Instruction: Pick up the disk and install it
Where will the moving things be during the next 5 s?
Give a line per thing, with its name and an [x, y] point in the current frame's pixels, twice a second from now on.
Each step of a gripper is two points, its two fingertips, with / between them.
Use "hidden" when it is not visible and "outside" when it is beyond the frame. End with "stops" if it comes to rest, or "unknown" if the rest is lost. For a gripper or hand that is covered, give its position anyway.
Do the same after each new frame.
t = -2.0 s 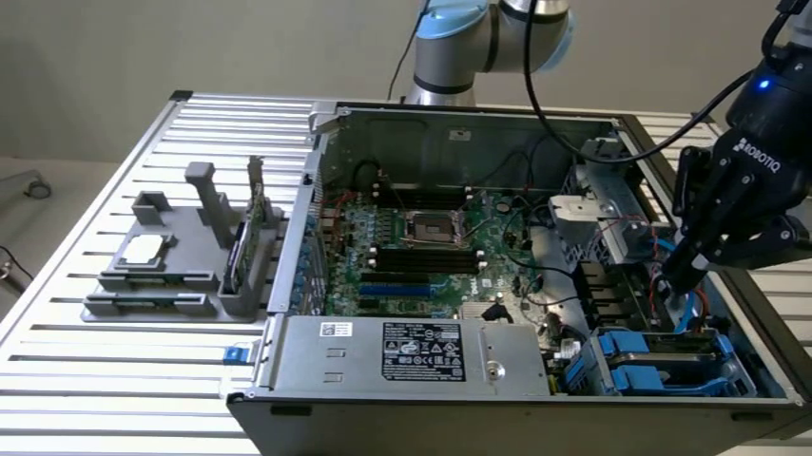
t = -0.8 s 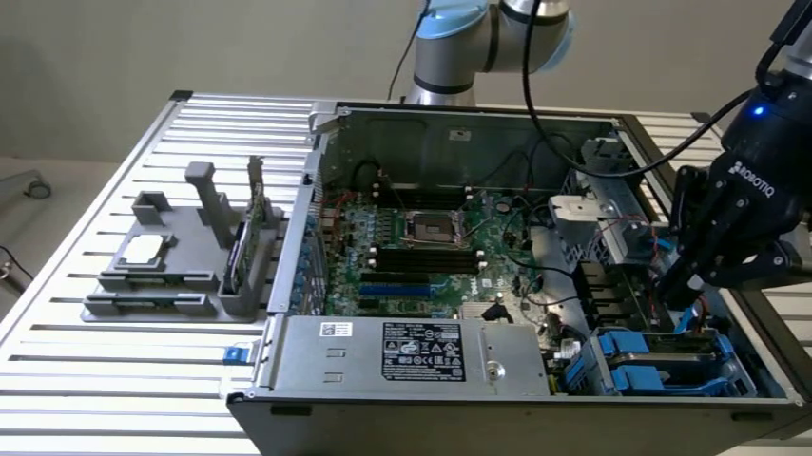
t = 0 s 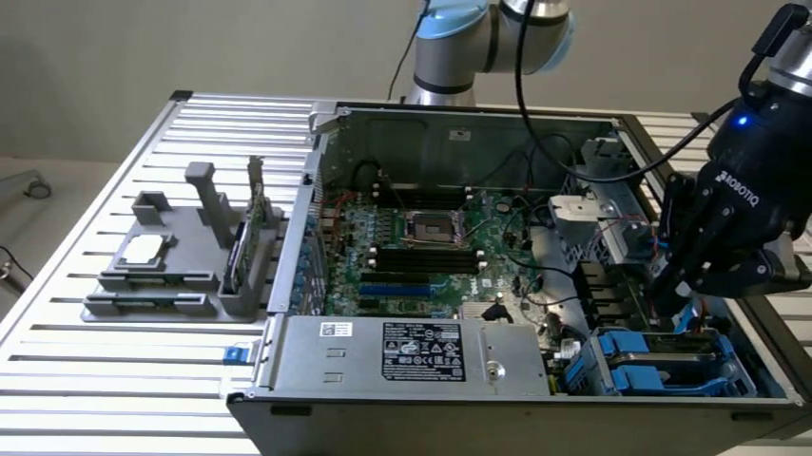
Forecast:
gripper: [665, 309]/[661, 303] [665, 316]/[661, 310] [665, 326]/[662, 319] [664, 329]/[660, 322] [668, 329]/[664, 323] [668, 331]/[665, 325] stops

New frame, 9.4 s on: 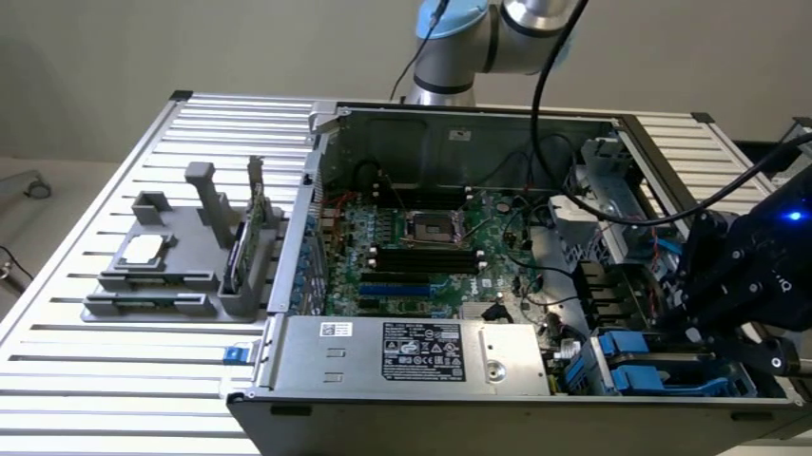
gripper: [672, 337]/[669, 329] [674, 341]/[672, 333] [674, 341]/[672, 333] [674, 341]/[671, 333] [673, 341]/[670, 333] [672, 341]/[669, 333] [671, 342]/[669, 334] [671, 342]/[668, 334] [671, 343]/[668, 333] [680, 350]/[669, 318] [693, 357]/[672, 301]

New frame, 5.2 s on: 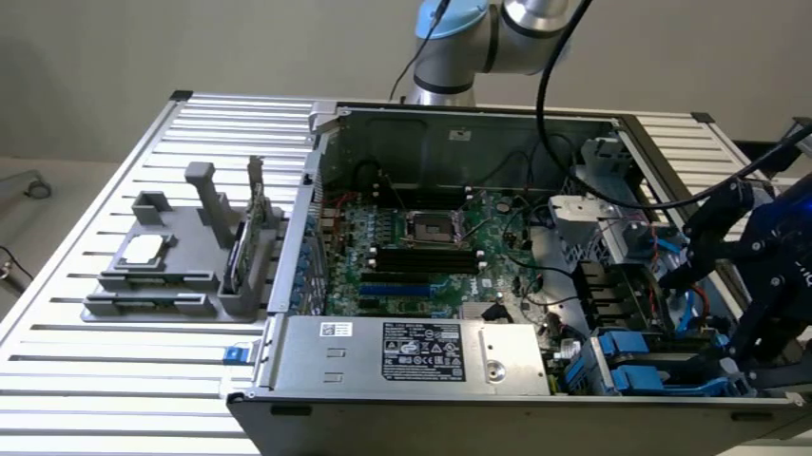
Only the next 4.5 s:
gripper: [698, 359]/[673, 294] [702, 360]/[673, 283] [685, 359]/[658, 282] [667, 359]/[641, 281] [652, 358]/[627, 280] [641, 346]/[621, 282] [636, 325]/[624, 287] [633, 304]/[630, 293] stops

